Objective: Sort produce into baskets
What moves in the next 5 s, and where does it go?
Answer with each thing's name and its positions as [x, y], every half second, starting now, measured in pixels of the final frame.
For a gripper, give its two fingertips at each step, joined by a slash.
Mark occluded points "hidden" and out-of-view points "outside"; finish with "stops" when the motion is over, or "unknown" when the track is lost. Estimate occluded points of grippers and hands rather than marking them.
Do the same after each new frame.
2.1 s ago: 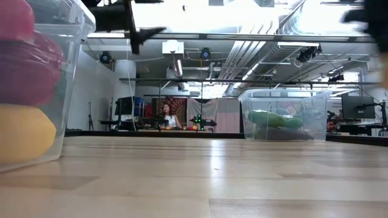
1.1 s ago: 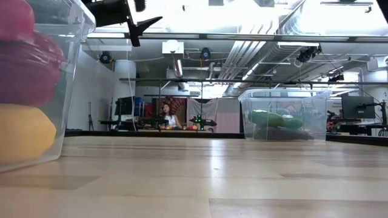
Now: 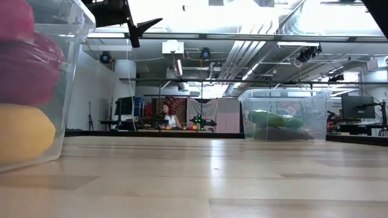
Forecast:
robot's left gripper: [164, 19]/outside [161, 2]/outside outside [139, 7]/[139, 7] [128, 19]/[128, 19] [122, 40]/[122, 40] [122, 59]/[122, 59] [122, 60]/[122, 60] [122, 60]/[122, 60] [116, 40]/[116, 40] [98, 10]/[98, 10]
robot's right gripper: outside outside/[181, 5] outside/[246, 6] outside outside/[321, 11] outside/[336, 13] outside/[321, 16] outside/[287, 30] [296, 55]/[287, 70] [307, 100]/[298, 104] [309, 101]/[299, 105]

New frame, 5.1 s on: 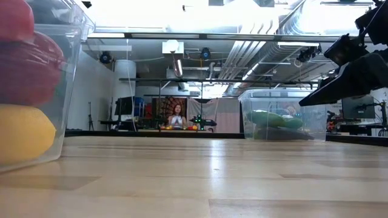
robot's left gripper: [95, 6]/[95, 6] [102, 38]/[102, 38] [102, 51]/[102, 51] [101, 50]/[101, 50] [99, 48]/[99, 48] stops
robot's right gripper: [308, 98]/[298, 103] [308, 60]/[298, 74] [310, 46]/[300, 63] stops

